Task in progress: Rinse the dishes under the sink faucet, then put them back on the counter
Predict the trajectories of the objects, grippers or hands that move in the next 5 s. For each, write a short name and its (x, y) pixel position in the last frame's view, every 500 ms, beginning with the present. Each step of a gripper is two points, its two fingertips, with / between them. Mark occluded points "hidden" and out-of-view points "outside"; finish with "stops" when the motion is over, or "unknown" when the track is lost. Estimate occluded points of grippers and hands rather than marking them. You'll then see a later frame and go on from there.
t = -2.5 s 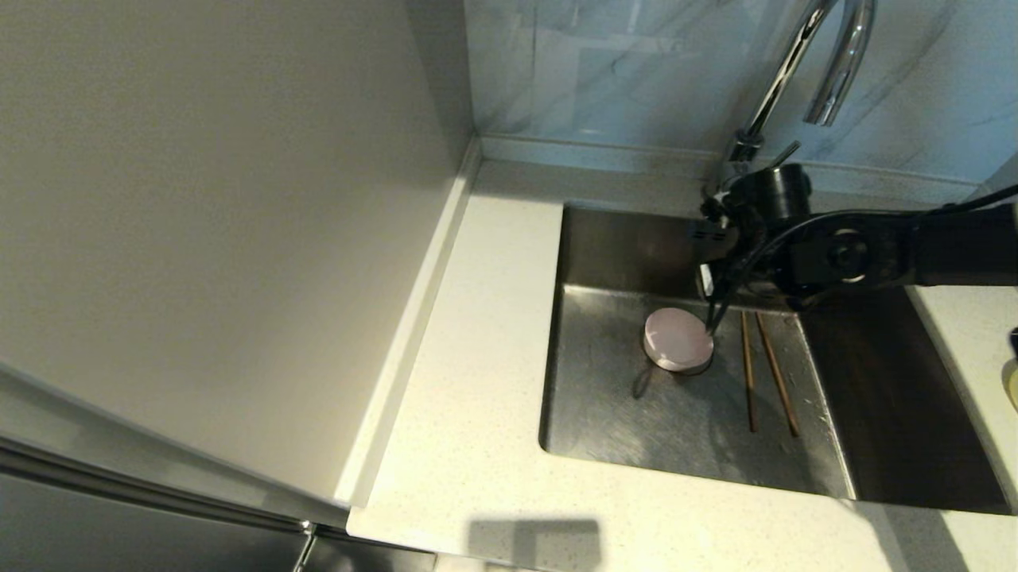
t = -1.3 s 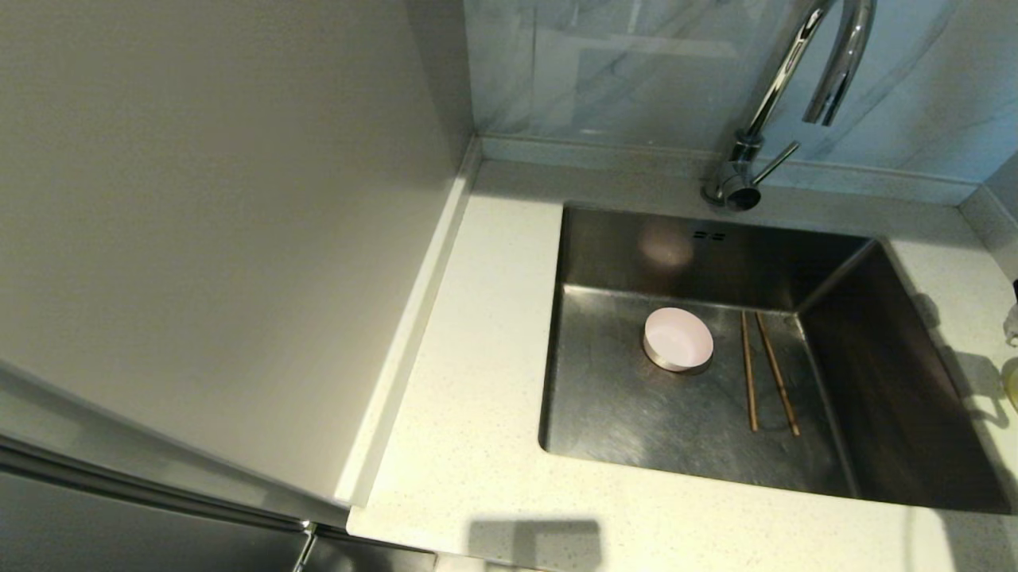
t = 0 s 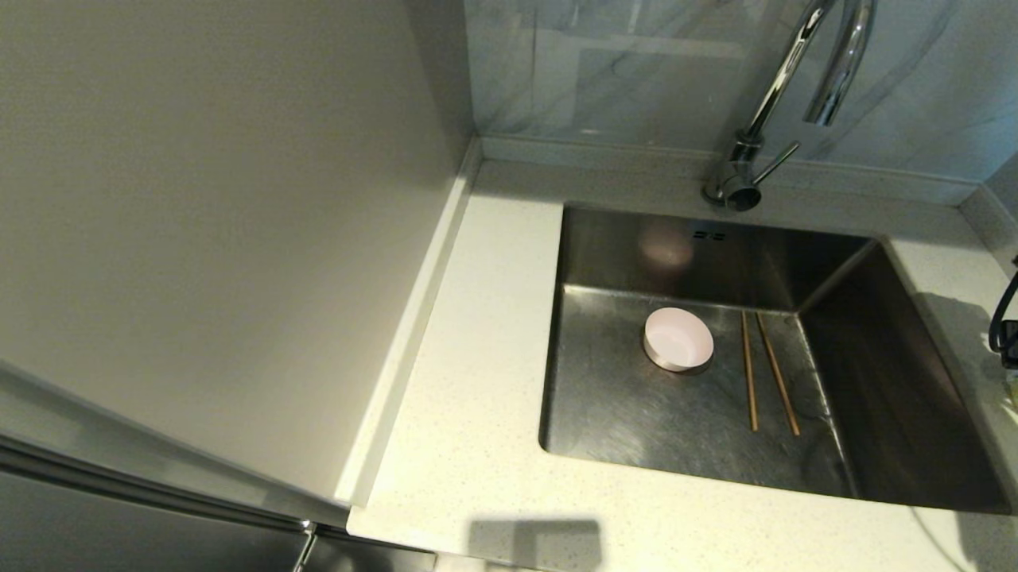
yellow bowl: (1016, 396) hidden (1008, 386) (898, 346) (813, 344) (782, 363) (756, 374) (744, 366) (739, 365) (741, 376) (736, 386)
robot's right gripper: outside outside (975, 363)/(978, 363) (822, 328)/(824, 327) (748, 351)/(750, 350) (726, 374)/(727, 373) (717, 382)/(718, 381) (706, 372)/(708, 372) (697, 364)/(698, 364) (704, 381)/(706, 380) (690, 383)/(728, 372)

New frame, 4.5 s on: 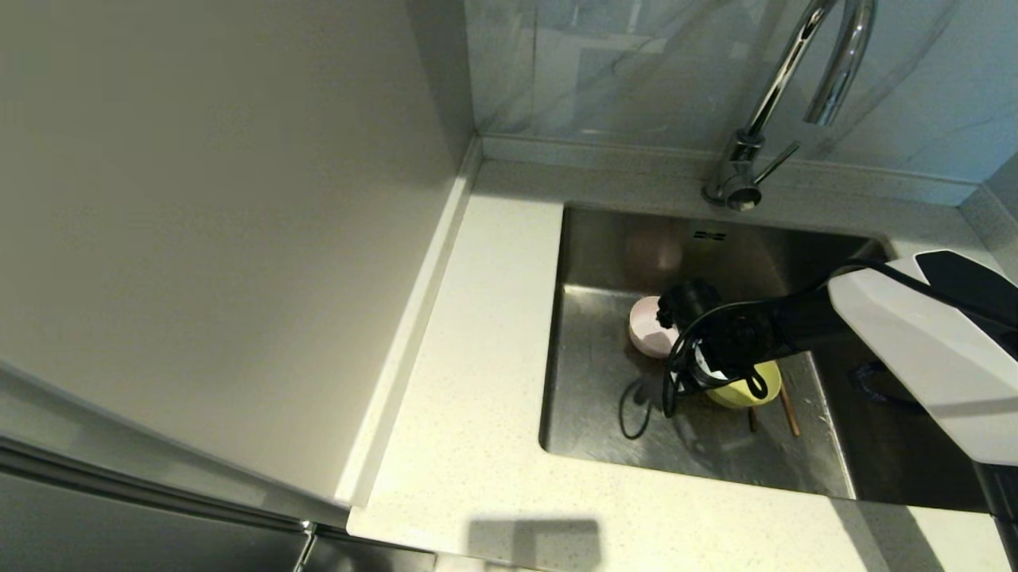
robot's right gripper: (703, 379)/(705, 379) (690, 385)/(726, 374) (742, 336)/(805, 322) (898, 284)/(904, 284) (915, 229)/(918, 230) (826, 203)/(827, 205) (854, 183)/(855, 185) (843, 161)/(843, 163) (823, 131)/(822, 133) (799, 139)/(798, 140) (784, 145)/(783, 147)

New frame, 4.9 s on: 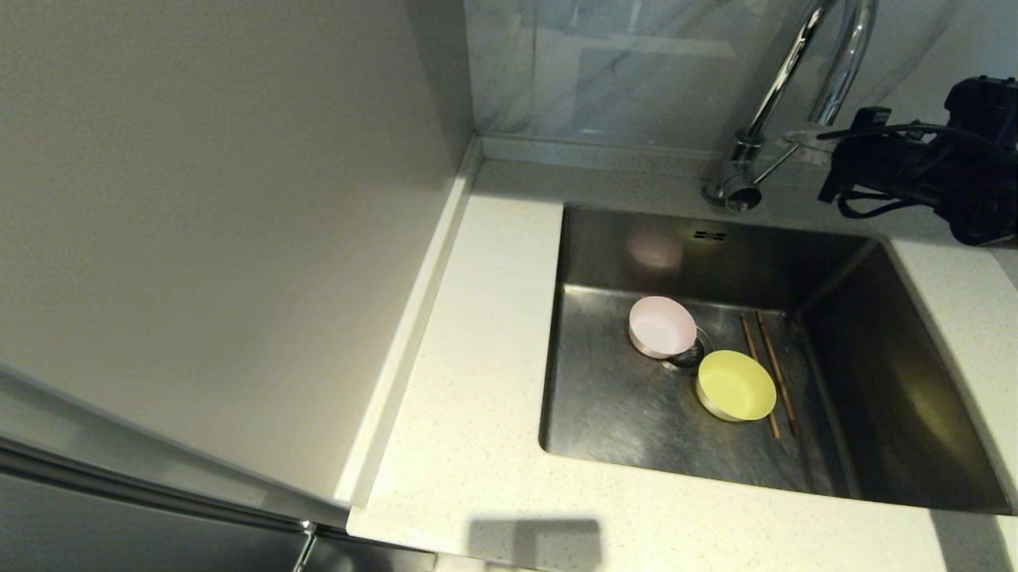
robot's right gripper: (786, 144)/(785, 146) (787, 150)/(786, 152) (809, 156)/(808, 158) (869, 145)/(869, 147) (907, 250)/(908, 251) outside outside outside outside outside outside

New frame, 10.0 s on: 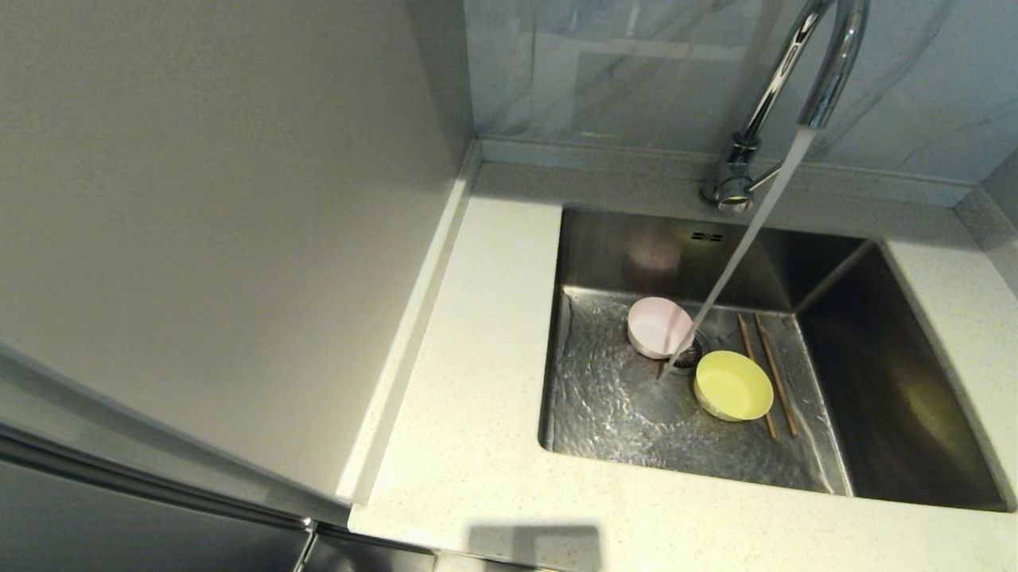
robot's right gripper: outside outside outside outside outside outside (934, 248)/(934, 250) (863, 215)/(864, 216) (828, 166)/(827, 168) (807, 176)/(806, 178) (779, 182)/(779, 184)

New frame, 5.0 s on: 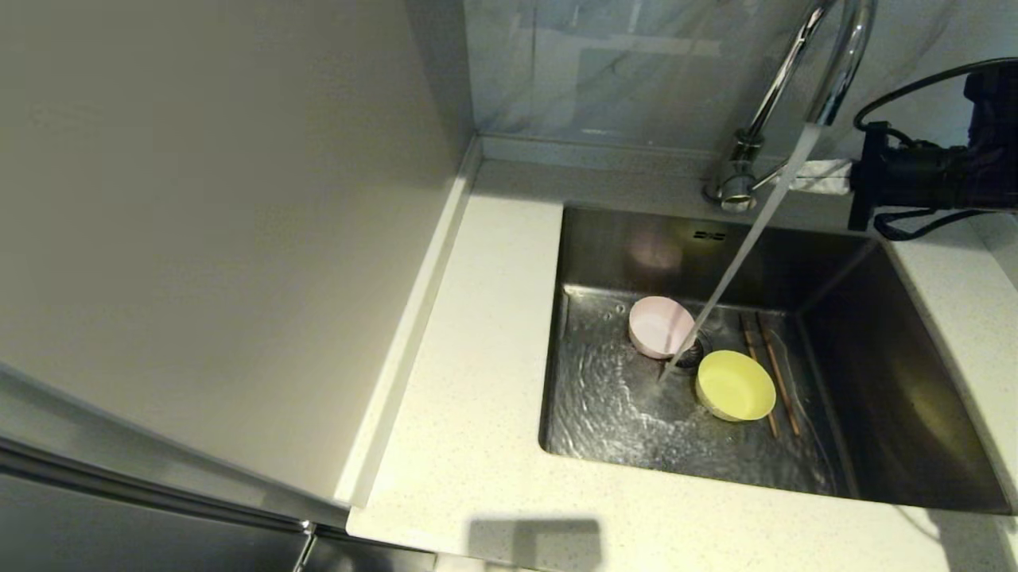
robot's right gripper: (779, 182)/(779, 184) (767, 168)/(767, 170) (780, 123)/(780, 125) (805, 110)/(804, 112) (824, 127)/(823, 129) (845, 231)/(845, 233) (1008, 409)/(1010, 409) outside (963, 400)/(965, 399) (888, 385)/(922, 365) (811, 385)/(863, 351)

